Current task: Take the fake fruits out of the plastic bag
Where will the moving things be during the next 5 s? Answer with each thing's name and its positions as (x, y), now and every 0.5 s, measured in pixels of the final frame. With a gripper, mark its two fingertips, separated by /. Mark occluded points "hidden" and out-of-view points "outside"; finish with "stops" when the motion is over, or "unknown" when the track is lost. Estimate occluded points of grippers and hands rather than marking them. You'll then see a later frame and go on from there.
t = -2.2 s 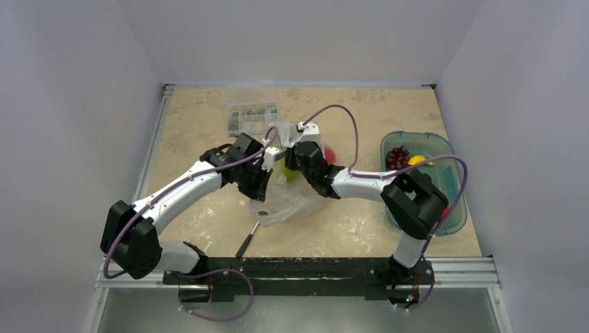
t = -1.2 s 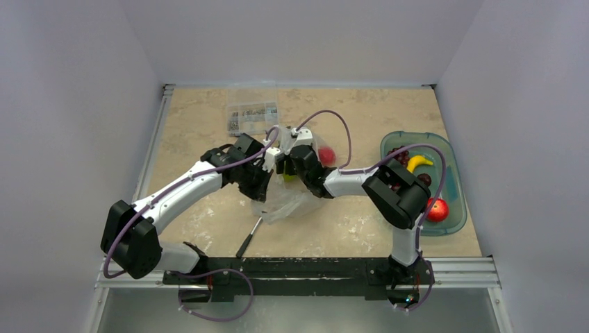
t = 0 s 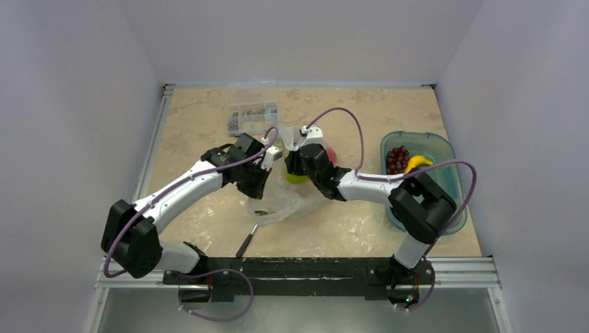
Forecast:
round green fruit: (296, 173) (305, 173) (296, 176) (301, 169) (321, 168) (299, 161) (325, 143) (390, 155) (403, 179) (410, 197) hidden
robot's left gripper: (261, 197)/(262, 197) (259, 192)/(259, 192) (259, 191)/(259, 192) (258, 190)/(259, 191) (254, 187)/(255, 187) (257, 190)/(257, 190) stops
robot's right gripper: (288, 159)/(298, 158) (297, 158)/(307, 157) (287, 161)/(296, 160) (292, 153)/(301, 152) (322, 148)/(333, 148) (292, 144)/(302, 143) (314, 125)/(325, 124) (394, 135)/(405, 140) (411, 166)/(420, 174) (404, 158)/(423, 176) (346, 145)/(369, 149)

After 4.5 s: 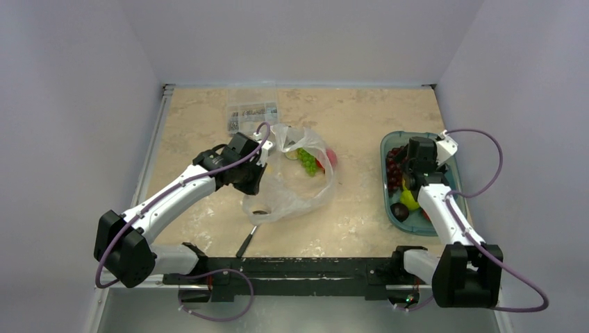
green grape bunch: (307, 162) (307, 162) (307, 162) (307, 162) hidden hidden hidden (297, 156) (296, 155) (292, 154) (289, 154)
red pomegranate: (326, 161) (326, 161) (326, 160) (326, 159) (326, 159) (328, 155) (326, 149) (322, 148) hidden hidden hidden
robot's right gripper: (404, 157)/(423, 174) (340, 146)/(361, 149) (327, 148)/(342, 144) (280, 175)/(289, 169) (284, 160)/(296, 159) (289, 139)/(305, 142) (292, 139)/(311, 142) (292, 140)/(302, 142) (293, 145)/(295, 145) (291, 145)/(292, 145) (290, 149)/(291, 149)

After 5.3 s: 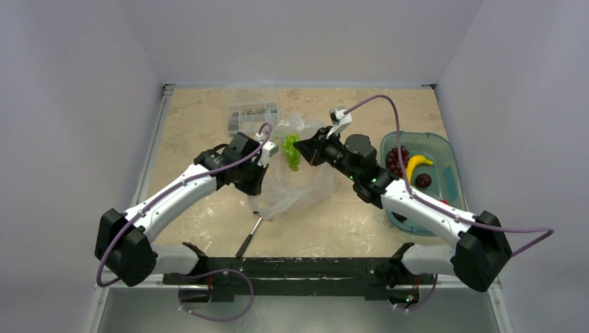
clear plastic bag: (292, 168) (292, 168) (292, 168) (292, 168) (292, 168) (296, 172) (296, 174) (301, 177) (303, 179) (306, 174) (314, 174)
green grape bunch: (292, 152) (327, 137) hidden hidden (423, 170) stops
red pomegranate: hidden (325, 155) (325, 155) (325, 155) (325, 155) (325, 155) hidden (337, 157) (337, 158) hidden hidden
small dark plum: (423, 180) (423, 180) hidden hidden (438, 178) stops
robot's left gripper: (260, 192)/(260, 192) (260, 192)/(260, 192) (260, 192)/(260, 192) (260, 192)/(260, 192) (261, 193)/(261, 193) (264, 199)/(265, 199) (265, 199)/(266, 199) (272, 208)/(273, 208) (271, 210)/(272, 210) (269, 191)/(269, 191) (271, 194)/(271, 195)
robot's right gripper: (295, 143)/(296, 143) (328, 127)/(330, 126) (388, 129)/(389, 130) (418, 153)/(422, 157) (387, 136)/(404, 145) (315, 147)/(326, 144) (292, 164)/(300, 161) (310, 158)/(322, 157) (310, 167)/(327, 168) (301, 151)/(322, 151) (324, 151)/(350, 152)

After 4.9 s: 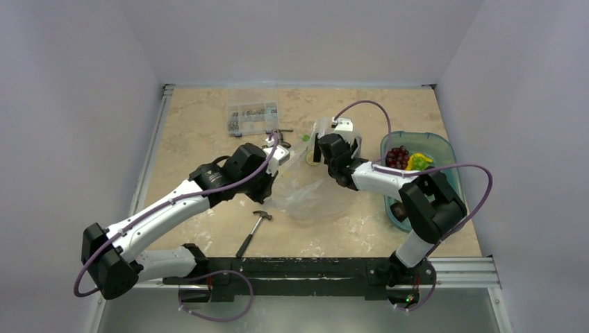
clear plastic bag: (314, 173) (317, 179) (317, 180) (316, 181) (315, 186) (313, 180) (310, 175) (307, 169) (301, 159) (291, 152) (286, 150)
red pomegranate: hidden hidden hidden (336, 188) (337, 191) (326, 183) (317, 170) (332, 156) (377, 153) (398, 168) (400, 182)
robot's left gripper: (270, 193)/(271, 193) (272, 199)/(273, 199) (273, 201)/(273, 201) (272, 202)/(272, 203) (272, 203)/(272, 203) (271, 203)/(272, 203) (269, 201)/(270, 201) (263, 194)/(263, 194) (251, 173)/(252, 173) (232, 168)/(247, 173) (223, 155)/(250, 164)
robot's right gripper: (322, 150)/(349, 152) (334, 158)/(360, 163) (323, 160)/(349, 162) (321, 162)/(348, 162) (325, 183)/(350, 183) (321, 179)/(335, 178) (304, 153)/(319, 152) (311, 132)/(325, 132) (381, 125)/(398, 132) (410, 154)/(424, 163) (406, 163)/(420, 172)

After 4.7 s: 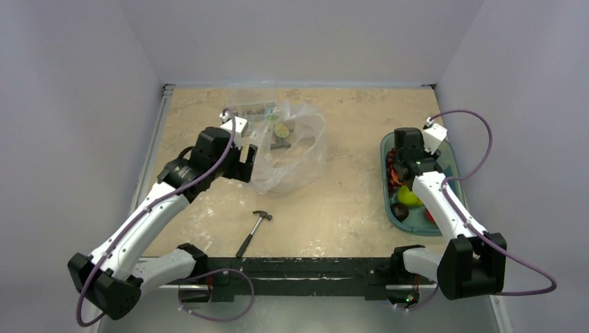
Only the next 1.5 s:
red pomegranate: (400, 176) (399, 188) (400, 202) (400, 201)
dark avocado: (399, 212) (399, 212) (416, 219) (416, 219)
robot's left gripper: (225, 159)/(252, 168) (218, 154)/(246, 164) (216, 150)/(244, 161) (185, 138)/(217, 146)
robot's right gripper: (408, 158)/(421, 166) (400, 165)/(423, 178) (397, 140)/(427, 153) (405, 117)/(437, 127)

